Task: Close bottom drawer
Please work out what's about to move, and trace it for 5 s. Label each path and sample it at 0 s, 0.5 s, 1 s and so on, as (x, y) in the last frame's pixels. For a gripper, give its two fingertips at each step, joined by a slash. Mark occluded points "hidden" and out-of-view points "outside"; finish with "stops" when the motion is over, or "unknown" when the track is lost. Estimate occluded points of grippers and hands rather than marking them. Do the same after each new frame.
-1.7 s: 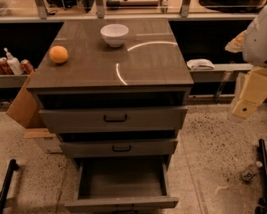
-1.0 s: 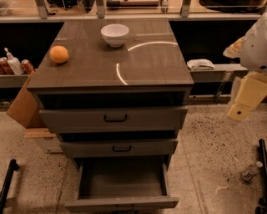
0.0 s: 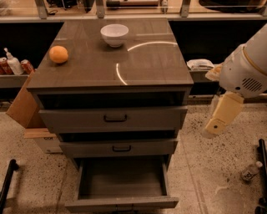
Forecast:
robot gripper with yellow fingers: (208, 136)/(204, 131) (195, 154)/(192, 149) (186, 165)/(183, 160) (179, 173)/(176, 169) (163, 183)/(161, 178) (146, 193)/(144, 189) (140, 198)/(138, 194) (139, 203)/(137, 198) (139, 211)/(137, 206) (138, 212)/(136, 208) (137, 212)/(135, 210)

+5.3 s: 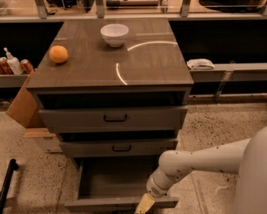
gray drawer with black handle: (122, 184) (122, 184) (122, 184) (122, 184) (122, 184) (122, 184) (122, 184) (122, 184) (122, 180) (122, 180) (122, 178)
robot gripper with yellow fingers: (137, 212)/(136, 212) (139, 212)/(137, 212) (139, 212)/(138, 209) (142, 209)/(140, 205) (144, 209)/(143, 205) (147, 211)/(146, 207) (150, 212)/(149, 209) (151, 212)/(150, 208) (151, 210)/(150, 206) (152, 209)/(150, 205) (153, 207)/(151, 203)

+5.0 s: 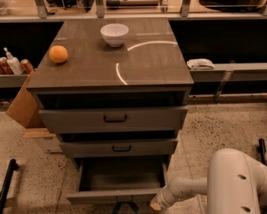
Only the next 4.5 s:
gray drawer with black handle: (122, 178) (122, 175) (122, 172) (122, 168) (122, 165) (122, 162) (122, 160) (122, 157) stops
robot gripper with yellow fingers: (153, 207)/(151, 203) (150, 202)/(149, 198) (147, 197)/(147, 193) (145, 191)/(145, 187) (145, 185)/(145, 182) (144, 180)/(144, 177) (144, 176)/(144, 173) (144, 174)/(144, 171) (145, 176)/(145, 173) (146, 177)/(146, 174)

